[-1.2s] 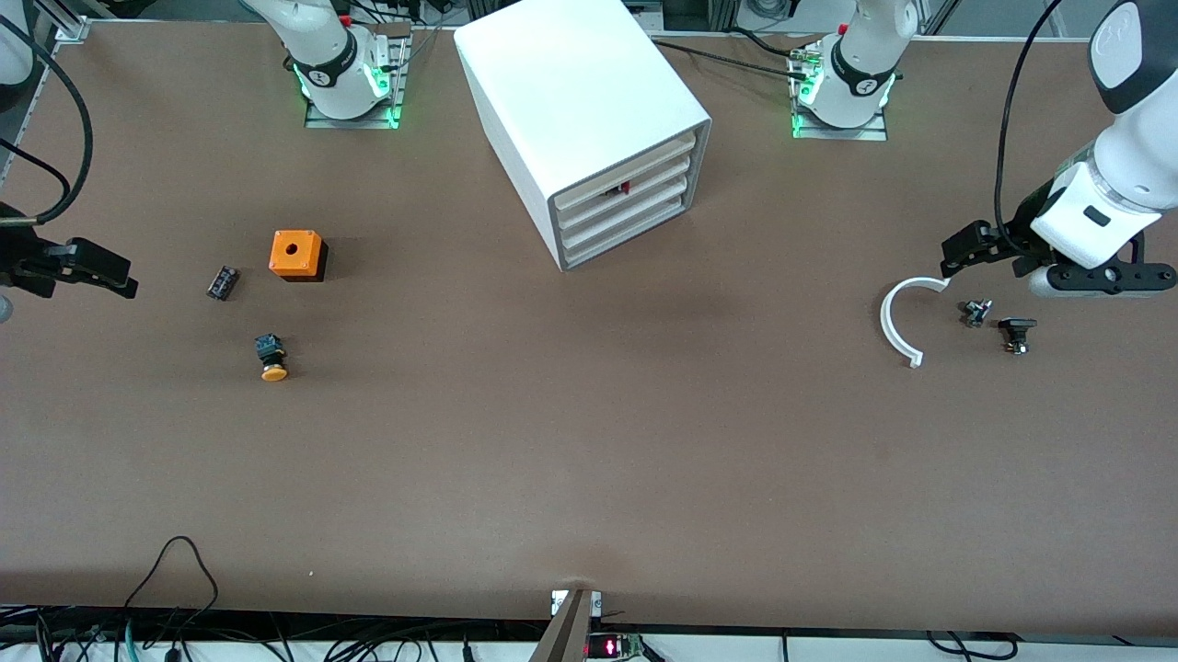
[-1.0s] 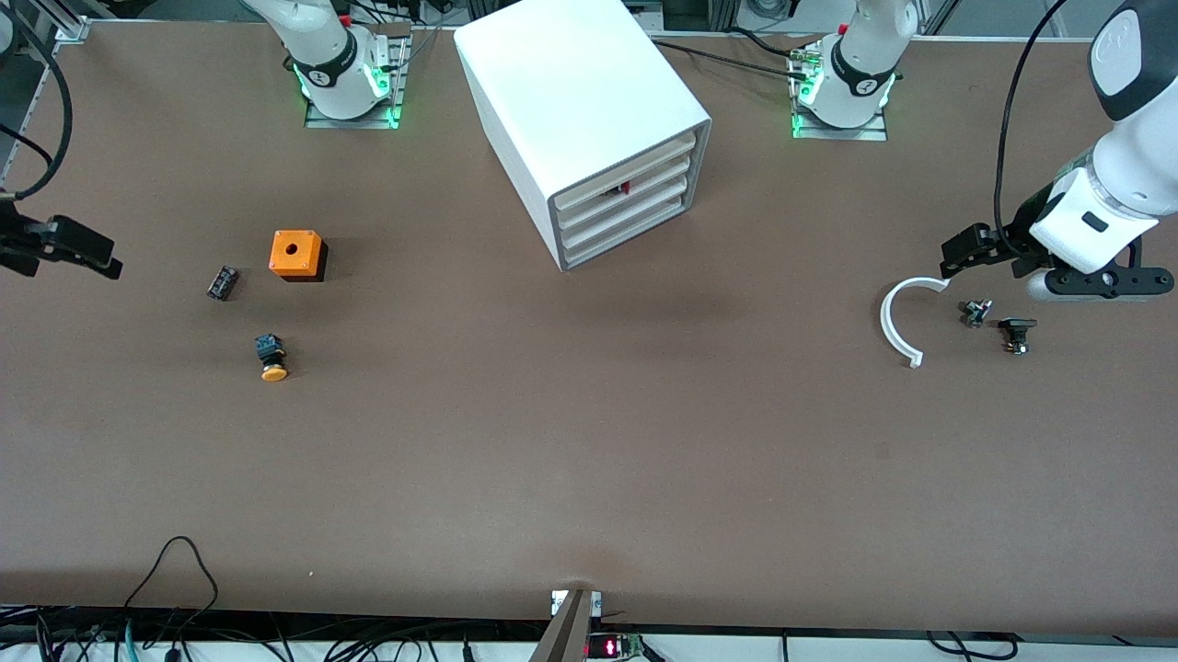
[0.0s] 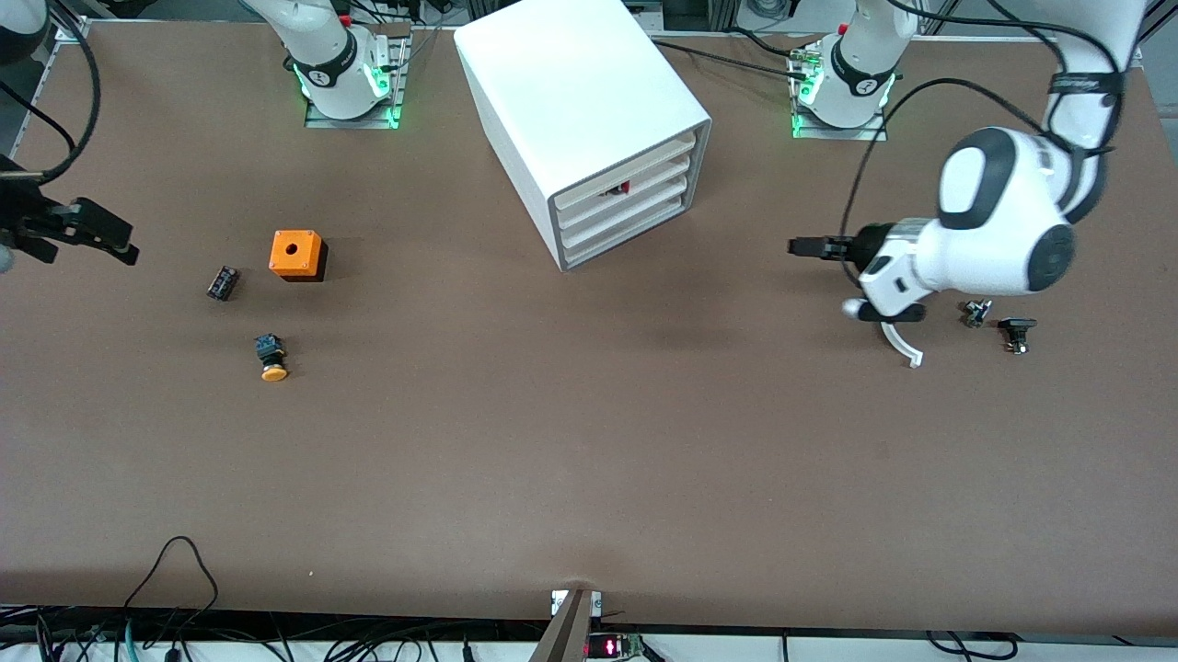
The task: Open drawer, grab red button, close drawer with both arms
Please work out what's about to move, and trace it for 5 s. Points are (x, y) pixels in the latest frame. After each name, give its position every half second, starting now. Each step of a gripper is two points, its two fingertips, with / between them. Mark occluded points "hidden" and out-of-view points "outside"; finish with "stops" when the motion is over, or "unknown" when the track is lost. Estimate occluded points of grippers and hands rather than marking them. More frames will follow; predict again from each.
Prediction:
red push button: (609, 186) (609, 186) (609, 186) (609, 186) (625, 207) (659, 257) (661, 269) stops
white cabinet drawer: (595, 140) (595, 140) (595, 140) (595, 140) (609, 161) (642, 212) (644, 222) stops
robot's left gripper: (790, 246)/(833, 249) (668, 192)/(706, 200) (645, 178)/(683, 188) (641, 177)/(673, 186) (656, 198)/(672, 204) (701, 253)/(714, 258) (764, 284)/(804, 298) (942, 252)/(1009, 267) (983, 247)/(1055, 259) stops
robot's right gripper: (59, 257)/(133, 259) (141, 272)/(211, 265) (180, 281)/(246, 271) (206, 281)/(273, 267) (257, 287)/(319, 266) (365, 307)/(424, 274) (494, 302)/(534, 248) (599, 300)/(614, 243) (635, 291)/(641, 238) (646, 285)/(648, 236) (645, 287)/(646, 238)

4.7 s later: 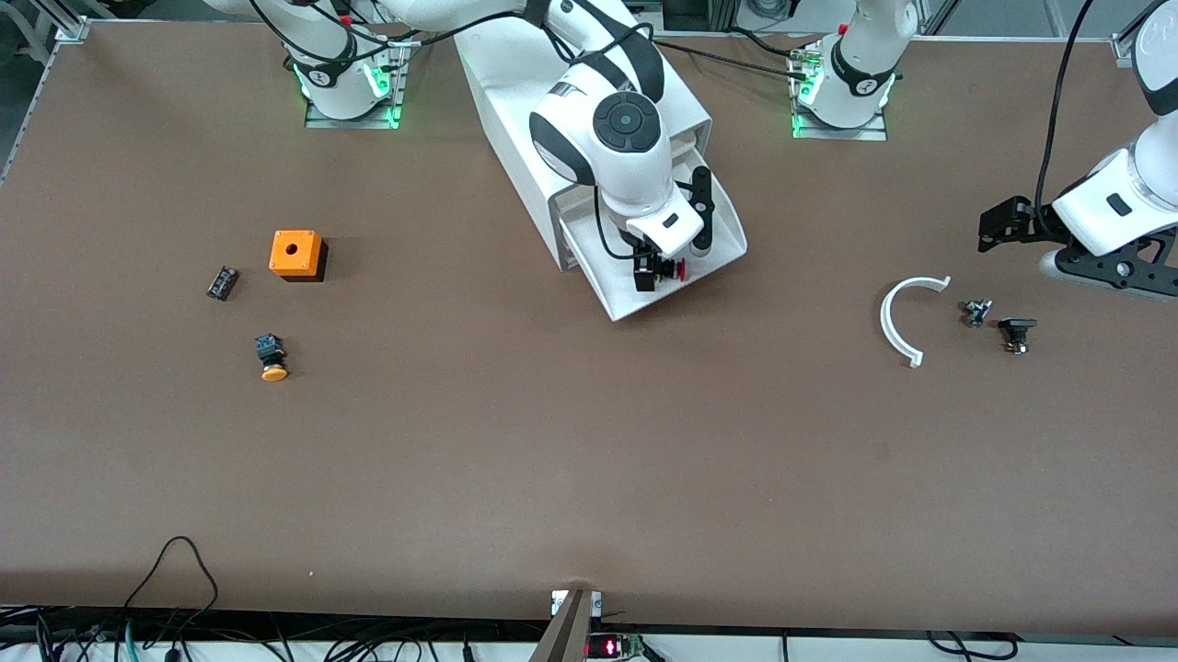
red push button: (661, 269) (661, 269) (661, 269) (661, 268) (621, 283) (499, 334) (390, 366) (336, 368) stops
white cabinet drawer: (644, 222) (644, 222) (644, 222) (644, 222) (644, 222) (644, 222) (627, 195) (600, 152) (597, 145) stops
robot's left gripper: (983, 246)/(1054, 261) (980, 250)/(1050, 265) (980, 254)/(1050, 269) (963, 266)/(1032, 279) (865, 316)/(924, 320) (754, 320)/(804, 316) (688, 273)/(734, 265) (640, 216)/(686, 212) (648, 220)/(695, 214) (770, 316)/(819, 313) (889, 267)/(953, 268)
robot's right gripper: (647, 284)/(648, 234) (644, 288)/(645, 241) (646, 281)/(647, 255) (652, 276)/(652, 255) (610, 301)/(618, 278) (459, 363)/(479, 347) (355, 364)/(378, 358) (328, 367)/(350, 362) (321, 363)/(350, 357) (273, 353)/(329, 347) (228, 315)/(294, 316)

